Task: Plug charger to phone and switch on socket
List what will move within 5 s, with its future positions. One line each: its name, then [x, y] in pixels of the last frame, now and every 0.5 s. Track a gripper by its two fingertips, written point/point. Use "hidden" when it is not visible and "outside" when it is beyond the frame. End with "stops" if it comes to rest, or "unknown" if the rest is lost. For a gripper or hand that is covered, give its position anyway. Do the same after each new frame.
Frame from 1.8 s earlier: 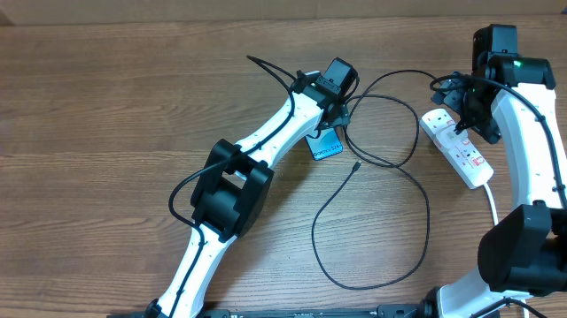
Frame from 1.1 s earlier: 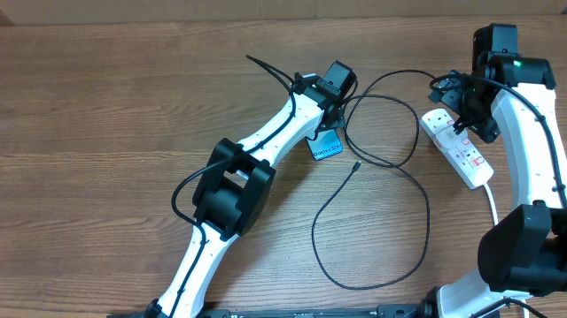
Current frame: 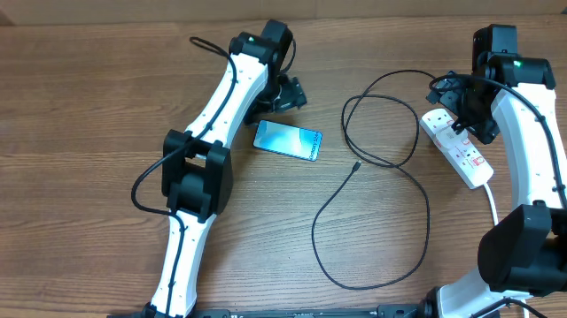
blue-screen Galaxy smartphone: [287, 140] [287, 140] [287, 140] [287, 140] [283, 139] [269, 132] [254, 125] [256, 128] [256, 128] [258, 129] [261, 129]
robot's left gripper: [262, 122]/[299, 107] [272, 136]/[312, 125] [288, 152]/[314, 124] [290, 160]/[308, 130] [288, 156]/[302, 132] [266, 144]/[285, 128] [242, 134]/[267, 133] [236, 134]/[273, 135] [238, 130]/[275, 129] [244, 130]/[277, 130] [247, 130]/[276, 130]
robot's right gripper: [437, 102]/[474, 130] [436, 103]/[473, 131] [429, 101]/[465, 130] [429, 101]/[465, 130] [429, 102]/[465, 131] [429, 104]/[465, 133] [428, 104]/[464, 133] [427, 105]/[462, 134] [423, 106]/[458, 135] [410, 106]/[442, 137] [409, 108]/[441, 139]

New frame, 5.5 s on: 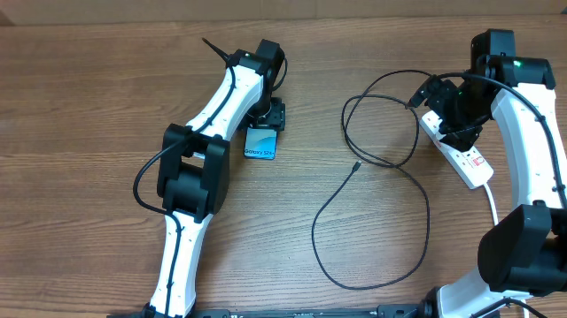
blue-screen Galaxy smartphone: [263, 129] [268, 130] [287, 125] [300, 99] [303, 79] [296, 75] [290, 72] stops
robot's left gripper: [248, 130]/[275, 130] [254, 132]/[282, 131] [273, 130]/[299, 123] [297, 103]/[308, 80] [304, 93]/[308, 63] [292, 88]/[295, 57] [288, 86]/[290, 54] stops
robot's right gripper: [409, 108]/[441, 139] [409, 109]/[441, 139] [408, 109]/[440, 140] [407, 112]/[439, 143] [404, 124]/[436, 156] [404, 125]/[436, 157] [390, 123]/[422, 152] [342, 119]/[373, 132] [348, 121]/[383, 132] [341, 110]/[372, 120] [394, 99]/[441, 109]

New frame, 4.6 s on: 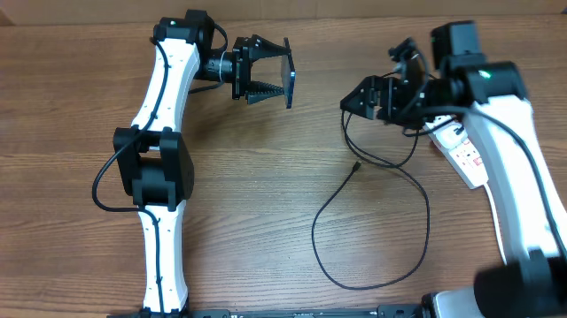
robot's right gripper: [346, 106]/[378, 113] [385, 102]/[433, 109] [304, 101]/[354, 95] [274, 91]/[316, 86] [273, 92]/[308, 89] [273, 92]/[303, 90] [284, 86]/[305, 86] [283, 87]/[300, 86] stops

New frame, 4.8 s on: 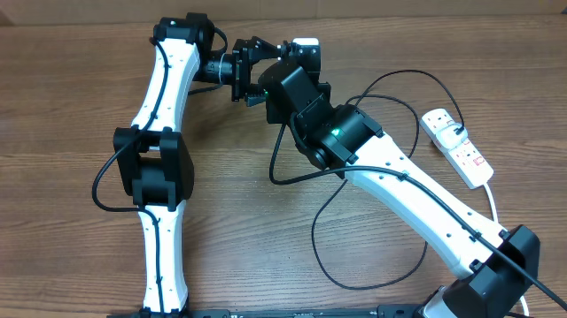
robot's left gripper: [286, 89]/[288, 56] [286, 89]/[288, 56] [286, 89]/[288, 56] [286, 89]/[288, 56] [286, 89]/[288, 56] [284, 88]/[286, 54] [285, 91]/[286, 46] [285, 88]/[286, 47] [285, 80]/[286, 57] [285, 74]/[285, 62] [285, 71]/[285, 65]
robot's right gripper: [284, 86]/[296, 85] [284, 85]/[296, 85] [285, 86]/[295, 85] [284, 87]/[294, 86] [285, 86]/[293, 86] [290, 85]/[292, 85] [291, 83]/[291, 83] [298, 78]/[298, 78] [292, 83]/[292, 83] [288, 77]/[288, 78] [288, 79]/[288, 79]

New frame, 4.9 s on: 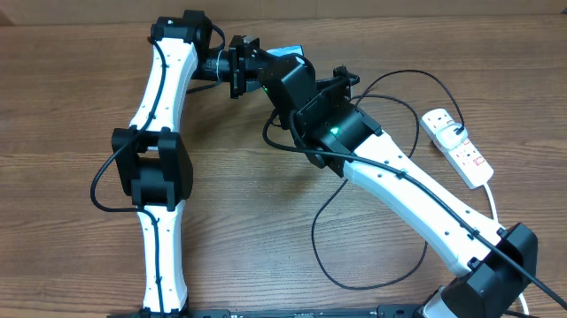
blue-screen Galaxy smartphone: [286, 76] [285, 76] [284, 77] [284, 75] [282, 77] [255, 85] [212, 89] [191, 124] [183, 148] [186, 132] [192, 128]
robot's left gripper: [285, 73]/[285, 63] [285, 69]/[285, 66] [285, 67]/[285, 67] [285, 69]/[285, 69] [285, 75]/[285, 74] [259, 76]/[259, 76] [214, 96]/[214, 96] [169, 126]/[170, 126] [181, 149]/[181, 149] [187, 128]/[187, 128] [167, 143]/[167, 143]
robot's right gripper: [288, 78]/[288, 78] [288, 79]/[288, 79] [286, 76]/[286, 79] [289, 57]/[293, 90] [362, 26]/[378, 75] [422, 74]/[452, 114] [411, 91]/[445, 125] [409, 98]/[443, 132] [404, 106]/[439, 138] [375, 113]/[415, 136] [370, 106]/[411, 129]

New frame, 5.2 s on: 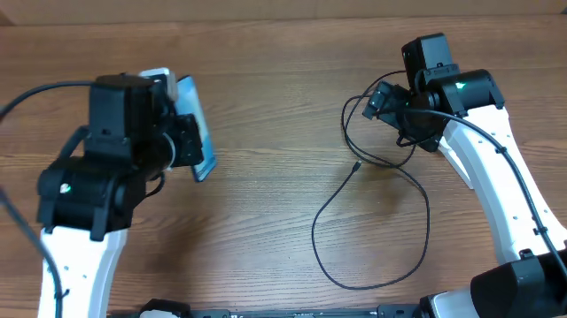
blue-screen Galaxy smartphone: [195, 128] [222, 118] [263, 104] [246, 89] stops
robot's left gripper: [191, 129]/[191, 129] [220, 118]/[220, 118] [262, 103]/[262, 103] [246, 88]/[246, 88] stops
robot's right gripper: [371, 112]/[412, 134] [372, 122]/[415, 140] [364, 139]/[403, 154] [353, 136]/[391, 152] [345, 153]/[378, 172] [346, 161]/[375, 180] [346, 163]/[368, 178] [346, 164]/[365, 178] [349, 167]/[363, 178] [352, 171]/[360, 177] [353, 172]/[359, 177]

